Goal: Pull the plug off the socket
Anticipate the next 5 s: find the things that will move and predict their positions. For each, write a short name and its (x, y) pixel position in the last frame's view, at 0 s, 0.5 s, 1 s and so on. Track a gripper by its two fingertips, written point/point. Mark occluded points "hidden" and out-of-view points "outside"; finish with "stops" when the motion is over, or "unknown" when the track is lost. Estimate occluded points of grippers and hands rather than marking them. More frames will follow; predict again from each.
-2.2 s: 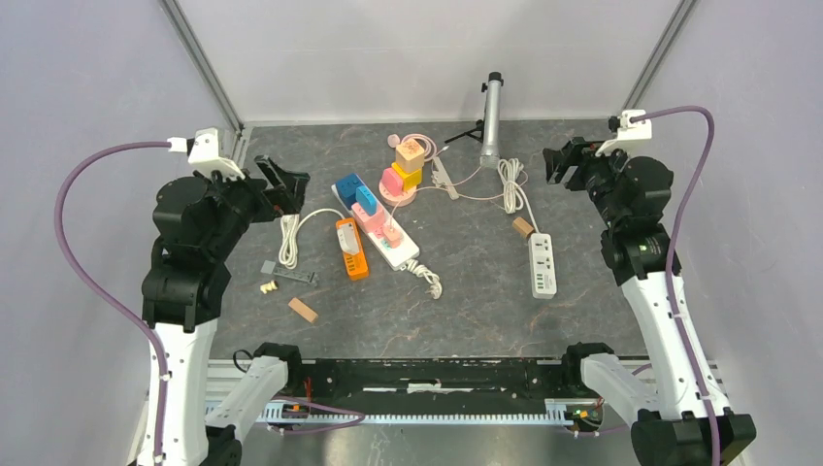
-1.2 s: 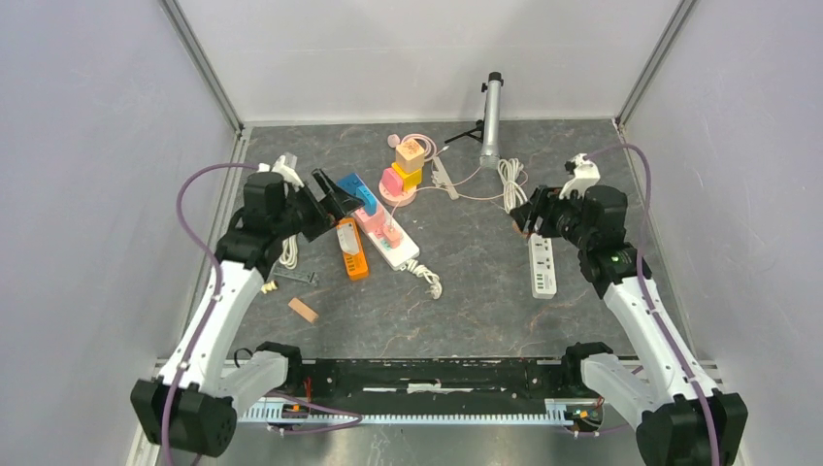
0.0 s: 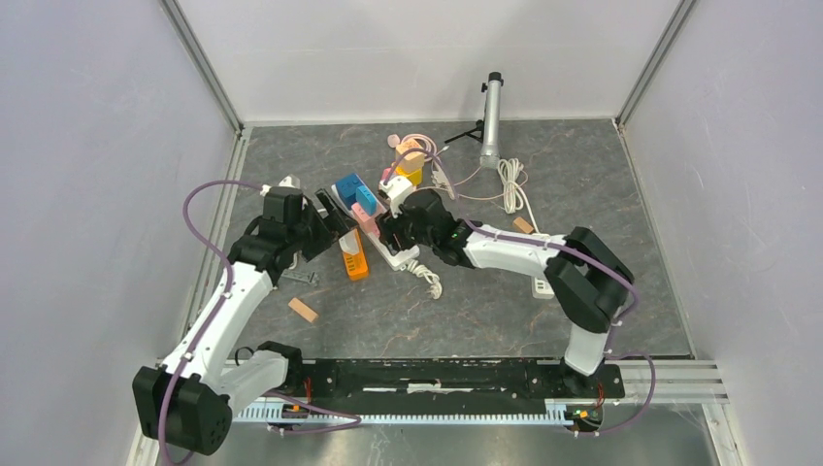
white power strip with coloured sockets: (375, 224) (379, 226) (392, 233) stops
light blue flat adapter: (366, 200) (370, 202) (383, 210) (385, 211) (385, 211) (385, 211) (385, 211) hidden (385, 211) stops
pink cube adapter: (369, 216) (372, 218) (385, 227) (386, 228) (386, 228) (386, 228) (386, 228) hidden (386, 228) stops
dark blue cube adapter: (351, 191) (354, 192) (365, 200) stops
robot's left gripper: (330, 241)/(355, 222) (329, 242)/(355, 224) (347, 237)/(369, 220) (363, 233)/(373, 224) (373, 228)/(379, 221) (375, 229)/(379, 225) (374, 229)/(378, 225) (371, 230)/(377, 224) (356, 244)/(378, 229) (353, 229)/(380, 212) (349, 226)/(376, 208)
robot's right gripper: (381, 238)/(397, 224) (387, 237)/(392, 233) (405, 251)/(415, 242) (406, 252)/(415, 244) (406, 252)/(413, 245) (406, 252)/(413, 246) (405, 248)/(412, 242) (392, 236)/(400, 228) (476, 227)/(486, 224) (483, 245)/(500, 240) (472, 239)/(500, 230)

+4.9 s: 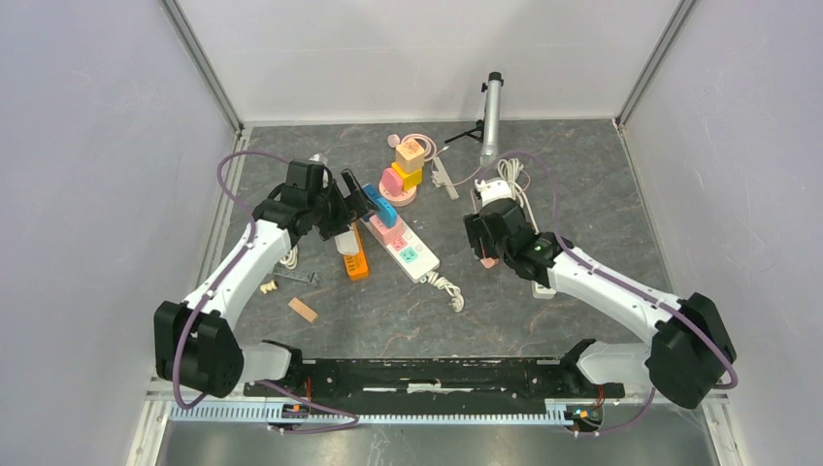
light blue flat adapter: (385, 211) (385, 211) (385, 211) (385, 211) (382, 213) (383, 214) (383, 214) (383, 214) (383, 211) (385, 197) (436, 197)
robot's left gripper: (349, 226)/(377, 209) (336, 221)/(365, 204) (329, 223)/(358, 207) (329, 231)/(358, 215) (357, 237)/(375, 226) (365, 234)/(377, 226) (368, 235)/(376, 228) (372, 233)/(379, 228) (373, 233)/(379, 228) (373, 232)/(379, 228) (365, 211)/(382, 199)
robot's right gripper: (475, 242)/(502, 233) (435, 236)/(455, 223) (391, 236)/(410, 221) (378, 223)/(388, 217) (387, 221)/(390, 219) (376, 217)/(386, 212) (381, 218)/(385, 216) (382, 218)/(386, 217) (382, 218)/(386, 217) (379, 202)/(383, 201) (440, 185)/(445, 183)

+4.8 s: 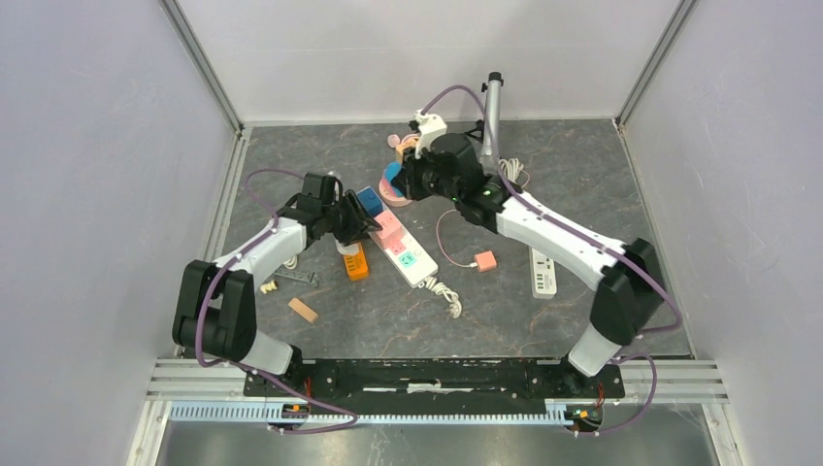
light blue flat adapter: (395, 178) (485, 220) hidden (513, 287) stops
robot's left gripper: (370, 234)/(381, 226) (340, 198)/(367, 183) (309, 199)/(342, 184) (309, 200)/(342, 186) (312, 202)/(344, 188) (323, 221)/(352, 204) (333, 220)/(358, 203) (348, 214)/(365, 199) (355, 211)/(365, 202) stops
robot's right gripper: (395, 180)/(400, 178) (476, 215)/(481, 213) (514, 276)/(520, 275) (502, 285)/(532, 281) (453, 257)/(479, 245) (380, 221)/(410, 203) (377, 241)/(403, 220) (379, 241)/(397, 225) stops

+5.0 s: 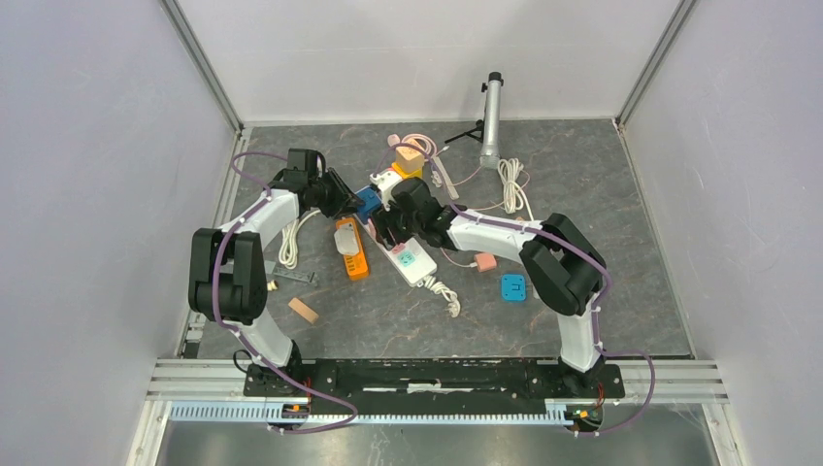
pink cube adapter: (386, 230) (386, 230) (378, 202) (394, 183) (420, 179) hidden hidden hidden hidden hidden hidden
robot's left gripper: (356, 210)/(363, 205) (356, 210)/(362, 205) (356, 210)/(362, 205) (352, 215)/(364, 206) (342, 212)/(369, 194) (326, 205)/(356, 190) (318, 208)/(348, 192) (323, 202)/(353, 186) (343, 201)/(373, 185) (353, 210)/(380, 196) (355, 210)/(378, 199)
robot's right gripper: (377, 238)/(394, 225) (378, 238)/(394, 224) (376, 230)/(393, 216) (385, 189)/(405, 172) (439, 198)/(461, 185) (461, 225)/(481, 212) (461, 236)/(483, 222) (428, 231)/(454, 213) (397, 252)/(418, 234) (404, 263)/(425, 245) (400, 269)/(420, 249)

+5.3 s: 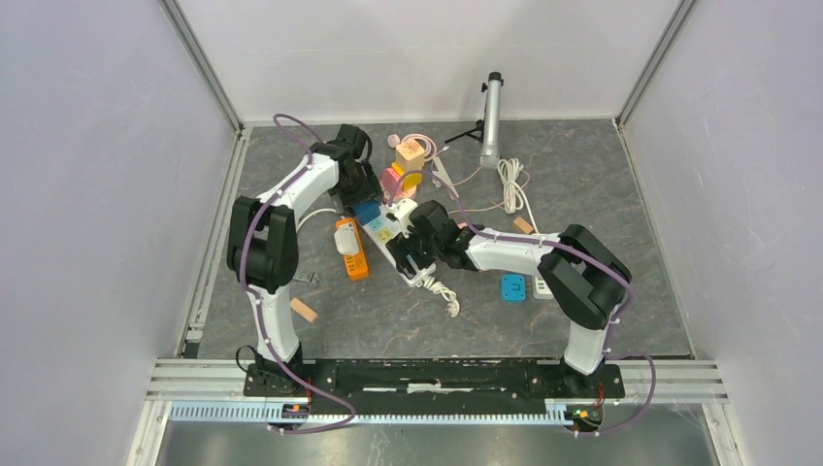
robot's right gripper: (399, 268)/(419, 249) (397, 267)/(417, 249) (395, 267)/(417, 250) (389, 257)/(412, 236) (390, 250)/(404, 237) (396, 254)/(409, 242) (393, 255)/(405, 243) (392, 256)/(406, 244) (392, 257)/(405, 245) (389, 257)/(402, 245) (385, 256)/(398, 244)

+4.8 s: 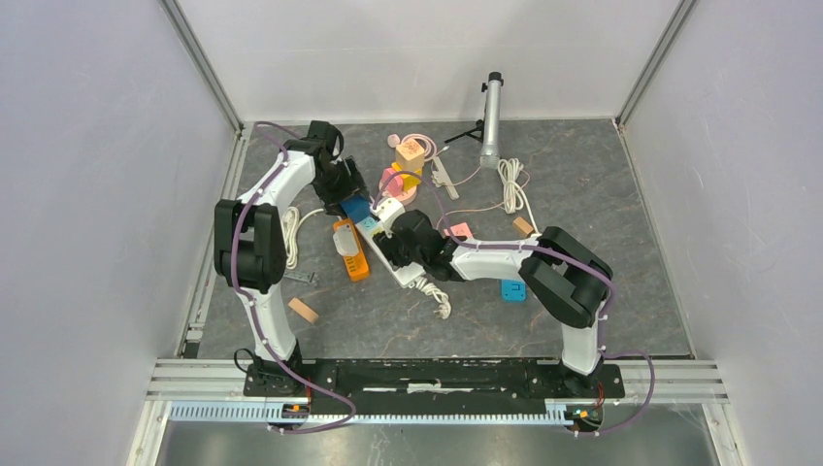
dark blue cube adapter: (355, 206) (354, 205) (354, 200) (356, 200) (356, 200) (356, 200) (356, 200) (355, 198) (351, 184) (334, 182) (327, 182)
robot's left gripper: (349, 214)/(371, 201) (348, 212)/(370, 199) (362, 204)/(371, 197) (348, 203)/(372, 189) (340, 201)/(370, 186) (345, 205)/(370, 193) (348, 205)/(368, 194) (346, 205)/(367, 194) (342, 186)/(364, 174) (314, 180)/(333, 165) (318, 185)/(330, 167)

